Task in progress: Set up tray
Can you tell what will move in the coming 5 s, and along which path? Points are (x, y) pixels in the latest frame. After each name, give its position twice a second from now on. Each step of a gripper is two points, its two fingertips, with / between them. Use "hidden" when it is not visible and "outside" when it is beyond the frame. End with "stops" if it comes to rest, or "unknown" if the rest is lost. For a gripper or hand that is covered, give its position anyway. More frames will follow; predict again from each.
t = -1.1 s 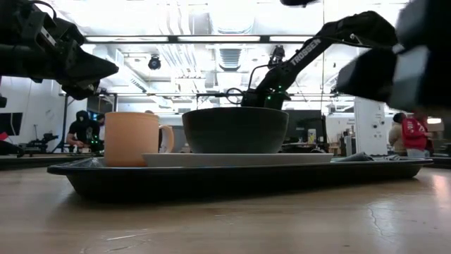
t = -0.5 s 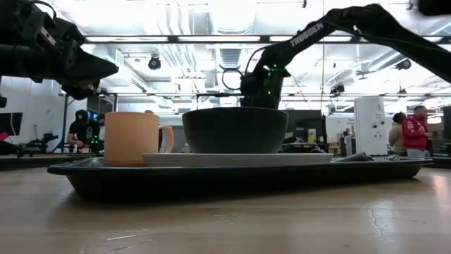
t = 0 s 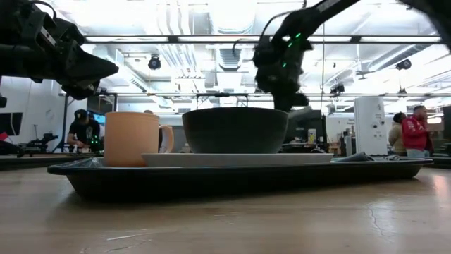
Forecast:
grey utensil: (289, 119) (316, 120) (342, 130) hidden hidden hidden hidden hidden hidden hidden hidden
robot's left gripper: (116, 73)/(116, 73) (116, 73)/(116, 73) (116, 73)/(116, 73) (116, 73)/(116, 73) (115, 73)/(115, 73) (115, 73)/(115, 73) (115, 72)/(115, 72) (117, 64)/(117, 64) (117, 52)/(117, 52) (115, 65)/(115, 65) (112, 66)/(112, 66)
robot's right gripper: (278, 119)/(278, 119) (301, 121)/(301, 121) (324, 131)/(324, 131) (324, 150)/(324, 150) (320, 158)/(320, 158) (321, 152)/(325, 154) (263, 83)/(264, 89) (311, 39)/(311, 39) (352, 55)/(352, 55) (351, 57)/(351, 57) (348, 61)/(348, 61)

